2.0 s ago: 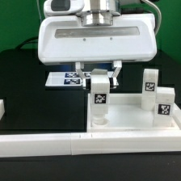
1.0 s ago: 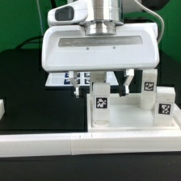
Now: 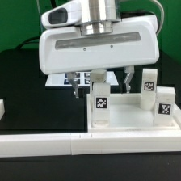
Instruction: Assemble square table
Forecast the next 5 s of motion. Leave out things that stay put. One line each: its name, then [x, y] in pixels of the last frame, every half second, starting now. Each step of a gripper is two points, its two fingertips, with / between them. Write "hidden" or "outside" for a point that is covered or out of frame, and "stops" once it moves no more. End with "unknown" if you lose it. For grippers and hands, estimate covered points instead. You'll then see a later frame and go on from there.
white table leg: [101, 105] [103, 104] [104, 104] [106, 104] [106, 106] [107, 107] [107, 107] [108, 107] [107, 107] [107, 108] [105, 108]
gripper: [83, 98]/[120, 95] [89, 100]/[126, 94] [96, 99]/[119, 96] [99, 98]/[114, 98] [98, 102]/[106, 106] [101, 100]/[113, 108] [92, 102]/[124, 106] [86, 104]/[122, 102] [97, 104]/[113, 104] [98, 102]/[107, 106] [97, 101]/[105, 109]

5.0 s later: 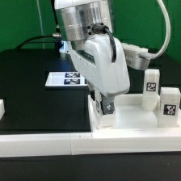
gripper: [97, 101]/[105, 109] [88, 102]/[118, 107] [87, 104]/[125, 103] [95, 104]/[114, 105] [96, 102]/[107, 106] [99, 102]/[100, 108] [97, 100]/[112, 109] [93, 103]/[123, 107] [88, 106]/[125, 106] [98, 106]/[114, 107] [98, 104]/[107, 108]

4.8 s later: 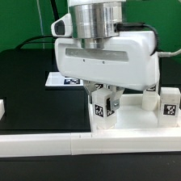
gripper: [97, 105]/[111, 107] [104, 103]/[107, 108] [106, 102]/[109, 111] [90, 105]/[117, 110] [91, 105]/[128, 105] [99, 105]/[115, 106] [101, 103]/[110, 107] [106, 102]/[107, 108] [107, 102]/[102, 108] [106, 101]/[99, 109] [115, 82]/[105, 93]

